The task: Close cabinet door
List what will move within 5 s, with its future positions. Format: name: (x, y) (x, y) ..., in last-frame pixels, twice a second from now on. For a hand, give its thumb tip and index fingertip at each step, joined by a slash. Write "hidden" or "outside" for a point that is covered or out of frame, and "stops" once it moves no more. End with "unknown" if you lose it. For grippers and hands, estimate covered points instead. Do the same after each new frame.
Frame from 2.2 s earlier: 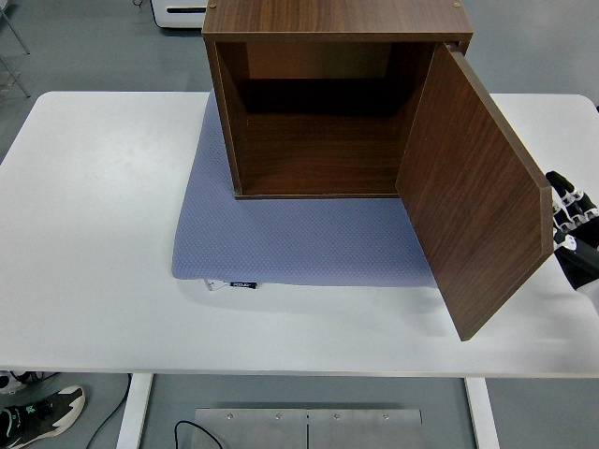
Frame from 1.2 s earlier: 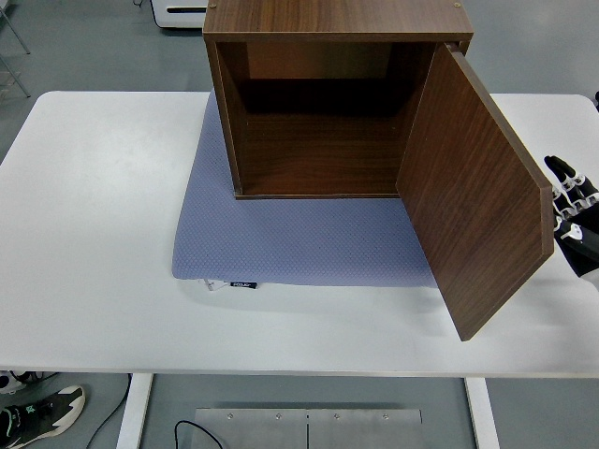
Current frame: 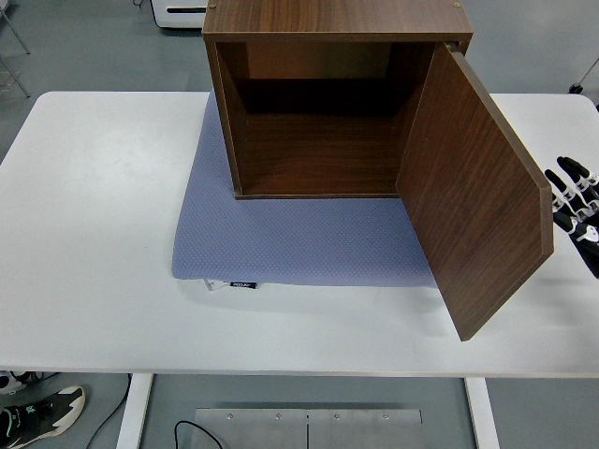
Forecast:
brown wooden cabinet door with white handle: (472, 194) (472, 194) (472, 194) (472, 194) (472, 194) (472, 194) (472, 194) (472, 194) (472, 194) (463, 195) (446, 194)
black and white robot hand: (552, 215)/(545, 186) (558, 241)/(547, 213) (540, 277)/(530, 239) (549, 287)/(535, 253) (555, 303)/(536, 268) (554, 308)/(534, 270) (534, 315)/(514, 269) (519, 312)/(501, 264) (499, 318)/(487, 265) (478, 316)/(466, 263) (460, 312)/(447, 259)

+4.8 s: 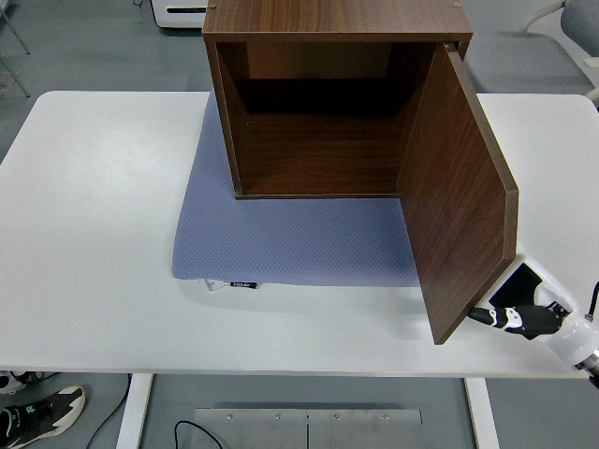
brown wooden cabinet door with white handle: (455, 195) (431, 193) (408, 197) (389, 193) (380, 182) (360, 165) (350, 155) (344, 148) (341, 141) (339, 137) (338, 135)
black and white robot hand: (468, 312)/(457, 261) (446, 310)/(432, 256) (427, 305)/(402, 247) (415, 296)/(388, 234) (402, 273)/(383, 216) (376, 269)/(359, 212) (361, 262)/(346, 208) (352, 250)/(340, 199) (341, 243)/(336, 193) (310, 252)/(300, 195) (300, 249)/(293, 194)

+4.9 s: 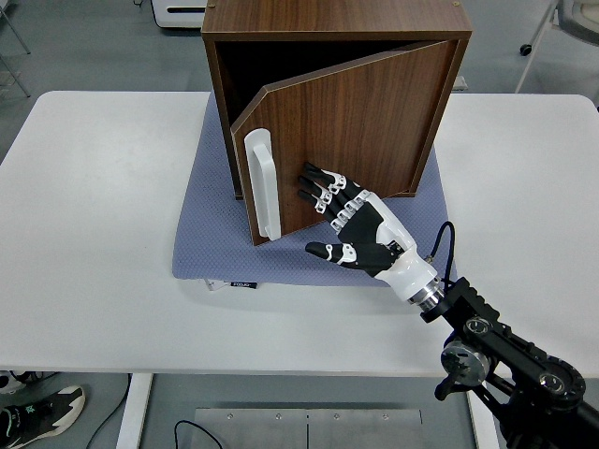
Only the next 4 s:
brown wooden cabinet door with white handle: (338, 135) (337, 134) (336, 130) (334, 123) (333, 119) stops
black and white robot hand: (305, 247)/(298, 193) (281, 258)/(275, 201) (284, 248)/(280, 198) (288, 224)/(287, 179) (293, 201)/(295, 163) (310, 170)/(310, 151) (324, 185)/(321, 151) (364, 205)/(354, 163) (419, 219)/(408, 179)

